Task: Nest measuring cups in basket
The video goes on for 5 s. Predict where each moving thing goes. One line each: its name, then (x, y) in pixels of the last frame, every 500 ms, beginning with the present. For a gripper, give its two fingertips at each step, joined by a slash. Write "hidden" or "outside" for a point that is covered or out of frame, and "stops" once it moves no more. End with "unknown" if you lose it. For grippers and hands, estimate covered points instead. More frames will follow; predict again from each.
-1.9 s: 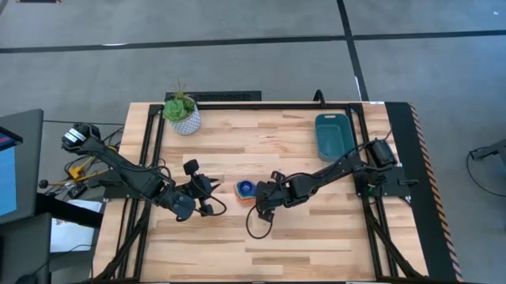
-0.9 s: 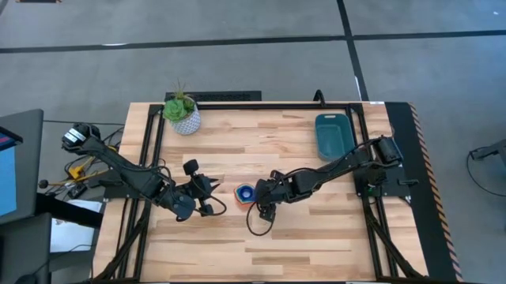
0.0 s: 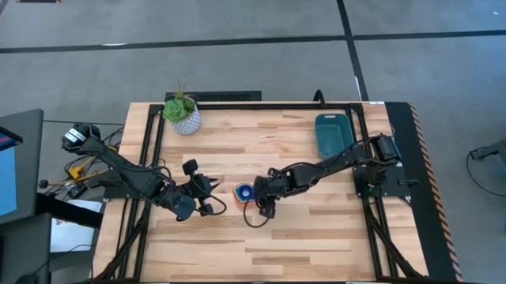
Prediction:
nested colourful measuring cups: (249, 195) (248, 194) (248, 193) (249, 193) (249, 193) (248, 193) (247, 191) (248, 189) (251, 187) (256, 188) (270, 189)
robot's right gripper: (258, 203)/(261, 192) (258, 201)/(261, 191) (259, 200)/(260, 192) (259, 200)/(260, 192) (260, 199)/(262, 192) (258, 199)/(260, 192) (257, 199)/(259, 192) (257, 195)/(259, 188) (260, 193)/(262, 186) (264, 195)/(267, 188) (280, 200)/(282, 193)

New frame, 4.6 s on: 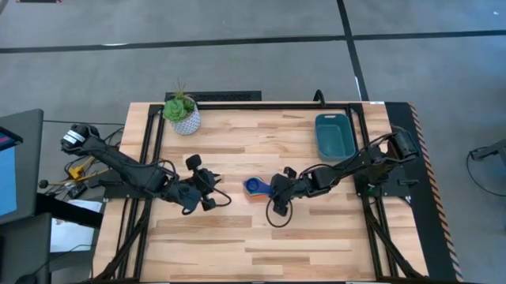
nested colourful measuring cups: (257, 189) (275, 189) (286, 191) (289, 190) (290, 189) (290, 189) (290, 189) (290, 189) (288, 191) (290, 189) (299, 180)
robot's left gripper: (221, 175)/(222, 178) (223, 175)/(224, 177) (224, 175)/(225, 178) (224, 175)/(225, 178) (224, 175)/(225, 178) (226, 172)/(227, 174) (229, 175)/(230, 177) (230, 171)/(231, 174) (230, 169)/(231, 172) stops
robot's right gripper: (268, 197)/(270, 190) (285, 199)/(288, 192) (298, 205)/(300, 198) (297, 204)/(301, 197) (299, 207)/(305, 197) (294, 186)/(299, 177) (286, 182)/(292, 172) (283, 186)/(288, 177) (285, 184)/(288, 179) (286, 183)/(287, 180) (291, 181)/(292, 179)

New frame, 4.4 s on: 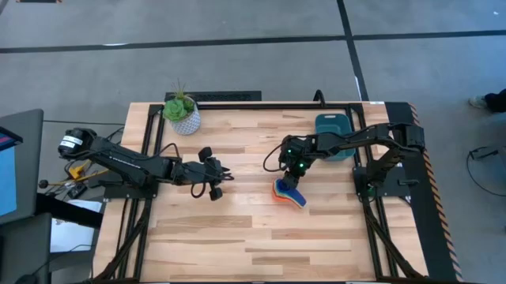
nested colourful measuring cups: (288, 192) (297, 182) (305, 173) (315, 160) (325, 141) (330, 135) (330, 136) (329, 139) (320, 140) (322, 140) (329, 139)
teal plastic basket: (335, 137) (335, 137) (335, 137) (335, 137) (335, 137) (335, 137) (335, 137) (335, 137) (325, 140) stops
robot's right gripper: (285, 183)/(287, 180) (289, 182)/(290, 180) (298, 174)/(300, 171) (314, 151)/(316, 149) (326, 131)/(328, 130) (333, 123)/(336, 122) (333, 126)/(336, 125) (331, 130)/(335, 129) (322, 131)/(325, 130) (328, 132)/(331, 132) (329, 130)/(339, 128)

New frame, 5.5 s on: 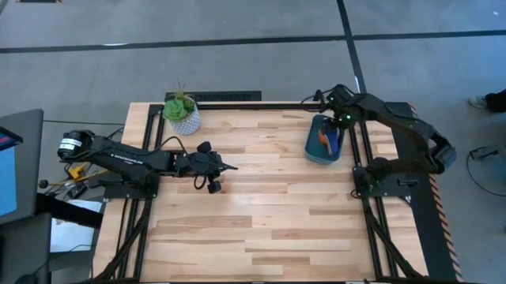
robot's left gripper: (227, 165)/(228, 167) (230, 153)/(231, 156) (213, 153)/(214, 156) (198, 151)/(198, 154) (191, 150)/(192, 153) (190, 150)/(191, 153) (188, 146)/(189, 149) (192, 157)/(193, 160) (198, 161)/(198, 164) stops
robot's right gripper: (327, 128)/(338, 125) (315, 129)/(323, 123) (287, 173)/(288, 168) (297, 177)/(297, 177) (316, 174)/(316, 173) (320, 175)/(320, 175) (318, 163)/(318, 163) (318, 167)/(318, 167) (318, 174)/(318, 173) stops

